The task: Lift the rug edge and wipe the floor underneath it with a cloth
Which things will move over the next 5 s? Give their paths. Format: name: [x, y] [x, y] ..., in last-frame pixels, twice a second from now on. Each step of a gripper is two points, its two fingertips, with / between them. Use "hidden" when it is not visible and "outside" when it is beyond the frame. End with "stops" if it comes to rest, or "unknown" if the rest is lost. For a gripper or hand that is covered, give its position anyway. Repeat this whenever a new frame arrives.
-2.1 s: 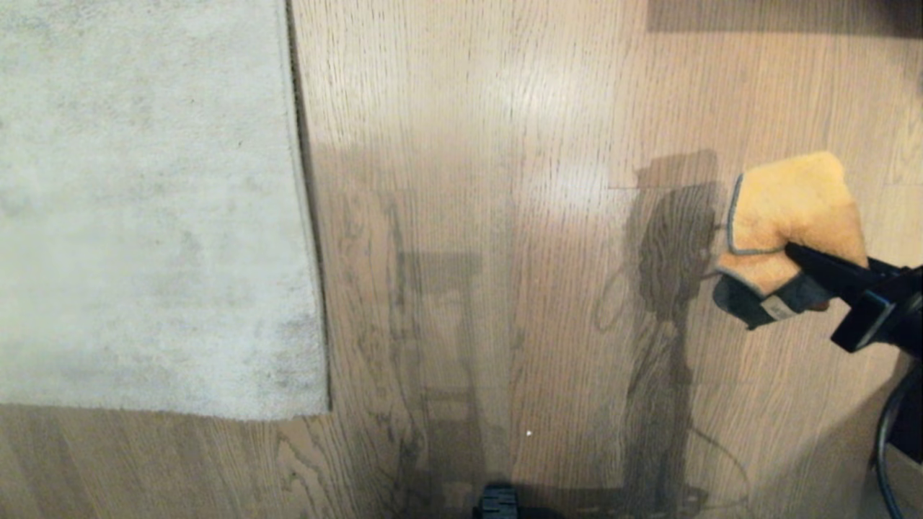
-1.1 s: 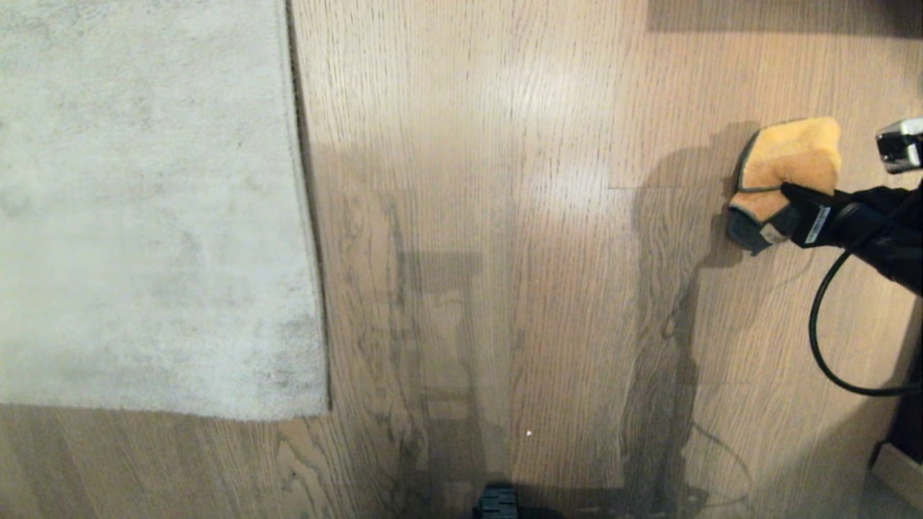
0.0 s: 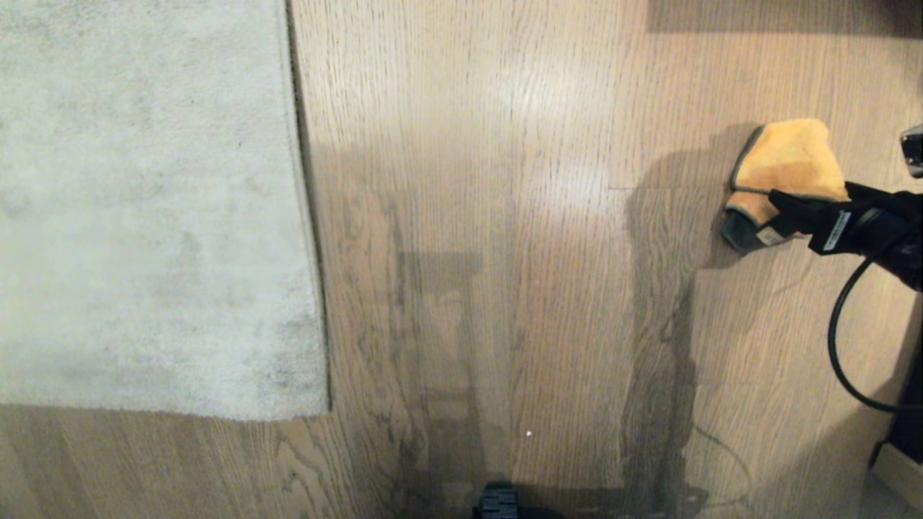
robot's right gripper: [786, 190]/[855, 184] [812, 227]/[897, 220] [850, 267]/outside [880, 297]/outside outside outside [922, 418]/outside outside outside outside outside

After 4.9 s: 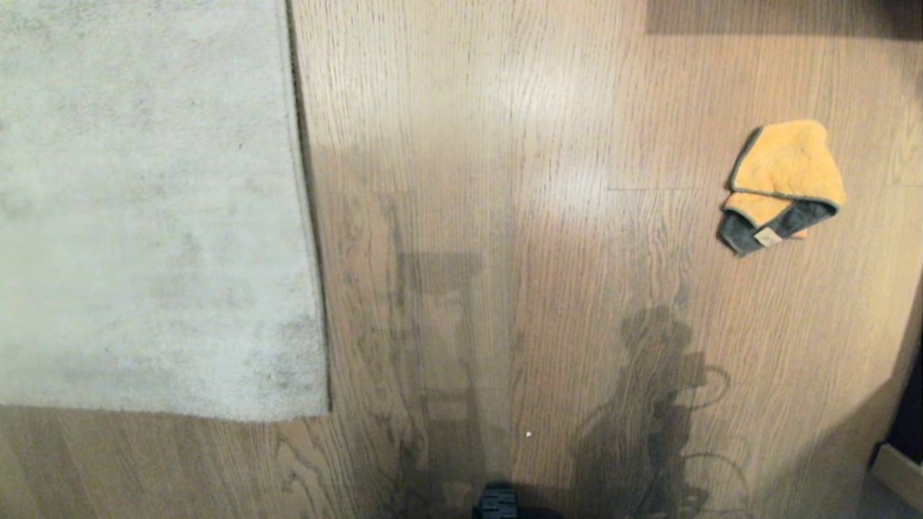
orange and gray cloth: [782, 183] [782, 183] [782, 183] [782, 183] [782, 183] [782, 183] [782, 183] [782, 183] [782, 183] [771, 190] [738, 210]

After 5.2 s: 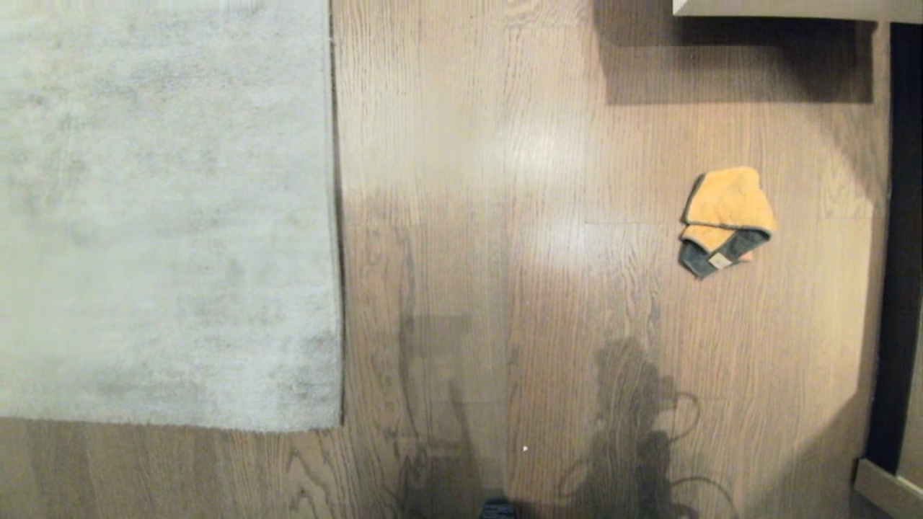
orange and gray cloth: [725, 219] [699, 241] [680, 261] [664, 281] [651, 301] [642, 321] [635, 341] [629, 362] [624, 380] [623, 389] [623, 391]

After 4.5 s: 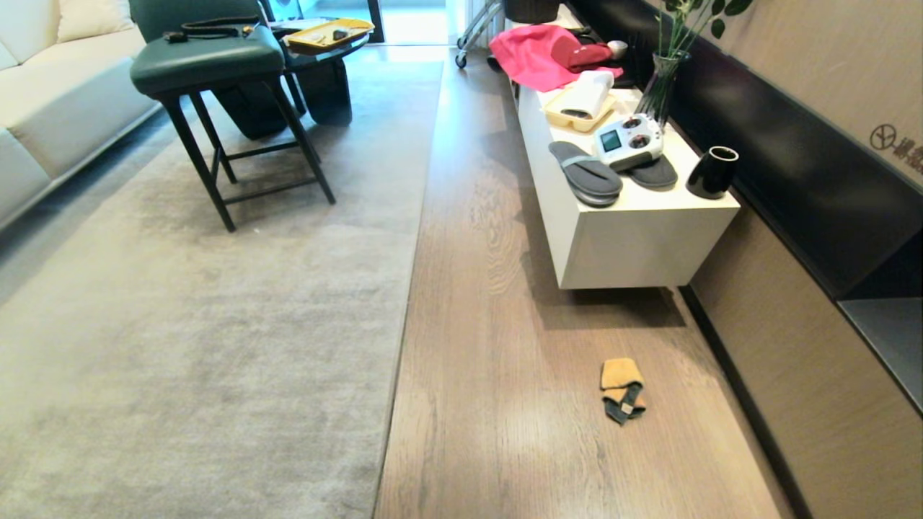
orange and gray cloth: [623, 389] [623, 391] [623, 392] [623, 392] [623, 392] [623, 392] [623, 392] [619, 397] [611, 408] [604, 417] [598, 426]

